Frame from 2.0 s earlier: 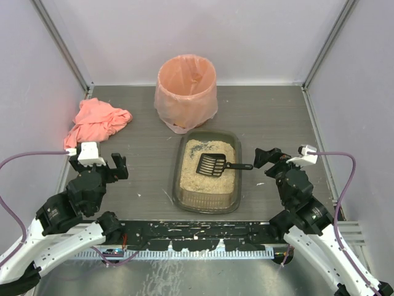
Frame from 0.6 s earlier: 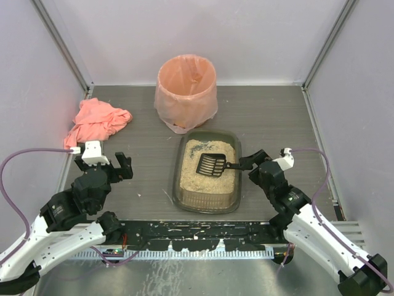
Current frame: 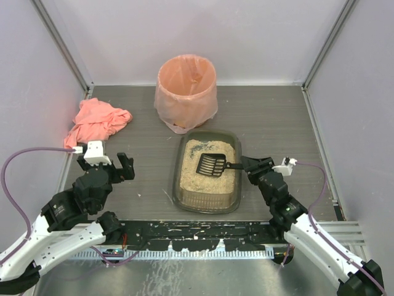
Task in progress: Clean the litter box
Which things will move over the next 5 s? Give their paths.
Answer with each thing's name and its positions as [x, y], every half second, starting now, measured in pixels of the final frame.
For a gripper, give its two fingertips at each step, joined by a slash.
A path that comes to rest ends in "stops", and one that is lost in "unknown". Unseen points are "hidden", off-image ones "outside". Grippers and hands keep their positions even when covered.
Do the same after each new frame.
black slotted litter scoop: [220, 165] [218, 162] [216, 143] [222, 156] [221, 163] [220, 162] [220, 163] [220, 159] [223, 150] [220, 154] [220, 158]
robot's left gripper: [107, 159]/[132, 158] [109, 160]/[134, 158] [114, 157]/[139, 157] [119, 158]/[143, 159] [120, 160]/[144, 160] [120, 160]/[145, 161] [124, 161]/[148, 162] [137, 163]/[160, 166] [156, 172]/[174, 176] [167, 176]/[180, 179] [173, 178]/[182, 181]
robot's right gripper: [242, 158]/[245, 164] [239, 155]/[241, 157] [229, 125]/[232, 126] [225, 136]/[229, 134] [219, 146]/[222, 145] [216, 148]/[222, 145] [218, 152]/[222, 150] [217, 140]/[221, 139] [218, 136]/[222, 134] [214, 142]/[217, 140] [215, 147]/[219, 146]

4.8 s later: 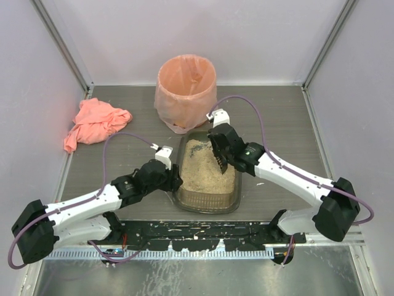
black slotted litter scoop: [220, 156] [218, 161] [212, 167] [205, 170] [202, 173] [202, 175] [207, 172] [213, 165] [216, 159] stops
robot's left gripper: [172, 177]/[182, 180] [175, 178]/[183, 181] [176, 178]/[182, 181] [177, 178]/[182, 180] [175, 176]/[180, 178] [171, 174]/[184, 180] [161, 161]/[179, 167] [148, 158]/[169, 165] [143, 157]/[165, 164] stops
robot's right gripper: [214, 145]/[218, 143] [216, 152]/[220, 151] [216, 157]/[219, 157] [211, 162]/[213, 164] [208, 161]/[211, 162] [213, 169]/[215, 170] [221, 165]/[223, 166] [229, 156]/[230, 158] [232, 152]/[233, 155] [234, 151]/[234, 153] [234, 150]/[234, 152]

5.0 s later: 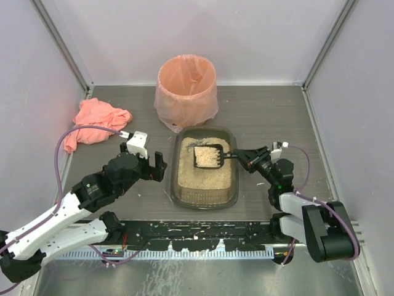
black slotted litter scoop: [216, 156] [216, 156] [216, 154] [216, 153] [218, 153] [217, 153] [206, 166] [198, 173] [194, 176] [194, 175] [203, 158]
robot's left gripper: [144, 157]/[166, 163] [145, 156]/[167, 163] [146, 157]/[168, 163] [148, 158]/[170, 164] [150, 159]/[172, 165] [155, 162]/[174, 168] [155, 165]/[173, 170] stops
robot's right gripper: [235, 149]/[235, 151] [235, 148]/[235, 150] [234, 148]/[234, 150] [235, 147]/[235, 149] [236, 146]/[236, 148] [229, 140]/[232, 141] [204, 156]/[206, 154] [195, 163]/[196, 160] [190, 167]/[191, 164] [190, 163]/[191, 160] [199, 148]/[202, 145]

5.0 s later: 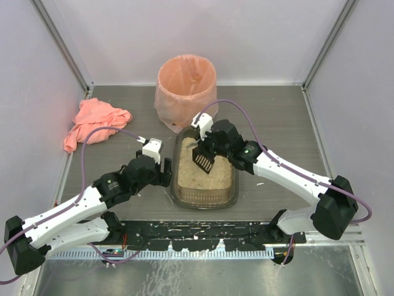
black slotted litter scoop: [204, 156] [202, 162] [201, 167] [199, 173] [198, 177] [197, 180] [201, 169] [209, 152] hidden hidden [219, 152]
robot's right gripper: [200, 147]/[202, 144] [202, 140]/[205, 137] [196, 163]/[198, 160] [194, 165]/[196, 162] [194, 166]/[195, 163] [190, 171]/[192, 168] [195, 161]/[197, 157] [202, 142]/[205, 139] [201, 131]/[204, 129] [210, 138]/[213, 136] [212, 138]/[216, 137]

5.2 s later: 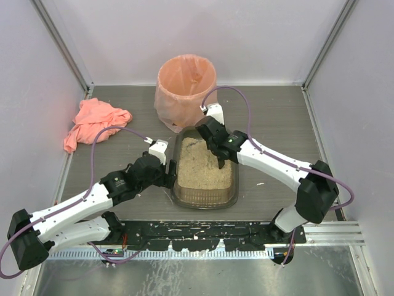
black slotted litter scoop: [219, 152] [218, 156] [212, 159] [207, 162] [207, 164] [211, 164] [212, 162] [209, 160] [204, 159] stops
robot's right gripper: [213, 139]/[217, 139] [216, 145]/[220, 145] [215, 149]/[219, 150] [212, 152]/[215, 154] [214, 156]/[217, 157] [222, 153]/[224, 154] [221, 147]/[224, 148] [218, 149]/[221, 151] [213, 151]/[216, 152] [211, 153]/[213, 155] [217, 152]/[218, 154]

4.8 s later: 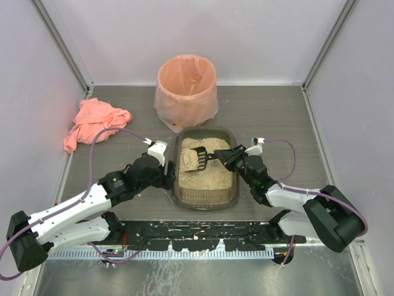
black slotted litter scoop: [203, 158] [205, 160] [205, 155] [211, 152] [214, 158] [213, 160] [210, 163] [206, 169] [201, 173] stops
robot's left gripper: [159, 171]/[175, 177] [159, 171]/[175, 177] [159, 171]/[175, 177] [159, 172]/[175, 177] [165, 171]/[180, 176] [173, 174]/[184, 178] [175, 174]/[183, 177] stops
robot's right gripper: [215, 151]/[217, 152] [218, 152]/[220, 154] [216, 144]/[219, 144] [214, 139]/[218, 138] [212, 147]/[216, 146] [215, 147]/[219, 147] [211, 153]/[215, 152] [210, 158]/[213, 159] [211, 164]/[213, 166] [210, 164]/[212, 166] [214, 167]/[216, 169]

